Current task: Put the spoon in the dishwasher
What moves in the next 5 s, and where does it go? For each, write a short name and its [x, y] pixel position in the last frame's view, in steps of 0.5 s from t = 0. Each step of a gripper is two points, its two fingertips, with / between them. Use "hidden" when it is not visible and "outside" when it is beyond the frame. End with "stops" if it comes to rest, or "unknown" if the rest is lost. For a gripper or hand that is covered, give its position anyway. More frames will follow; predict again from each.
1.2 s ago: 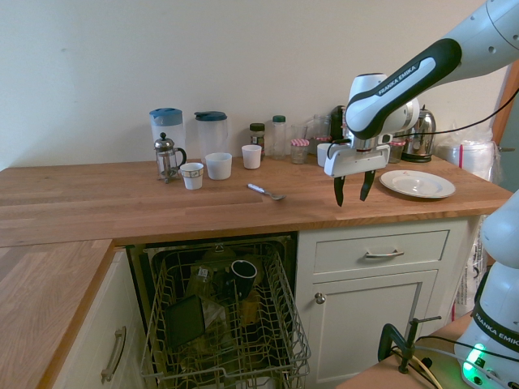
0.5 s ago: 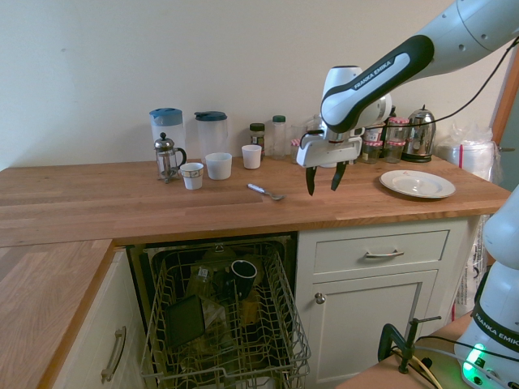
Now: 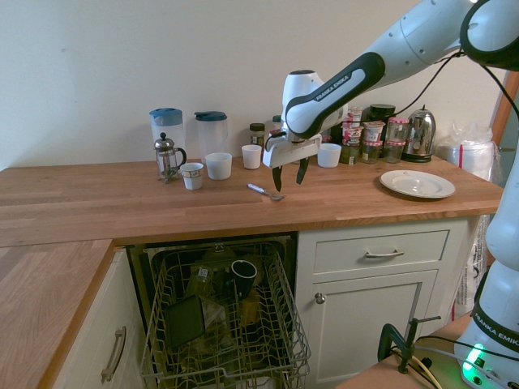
metal spoon with blue-white handle: [266, 192] [266, 192] [266, 192] [266, 192] [266, 192] [266, 192] [265, 190] [267, 187] [275, 187] [277, 205] [278, 241]
robot gripper with black fingers: [279, 191]/[298, 184] [271, 194]/[288, 186] [268, 197]/[284, 189] [267, 198]/[281, 192] [267, 198]/[278, 194] [269, 198]/[275, 196] [270, 196]/[272, 195] [270, 192]/[272, 192] [277, 194]/[280, 194] [279, 213]/[282, 213] [279, 249]/[282, 249]

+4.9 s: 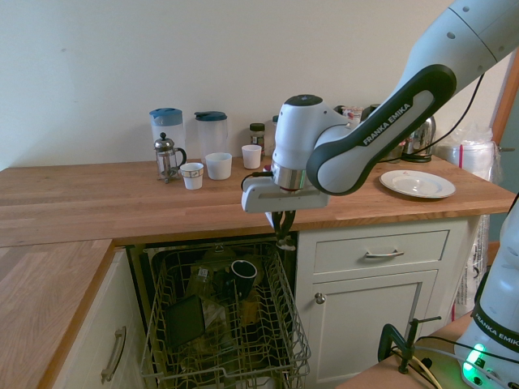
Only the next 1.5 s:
metal spoon with blue-white handle: [279, 233] [270, 283] [264, 313] [261, 326]
robot gripper with black fingers: [281, 241]/[284, 241] [271, 291]/[274, 291] [264, 321]/[267, 320] [261, 334]/[264, 333]

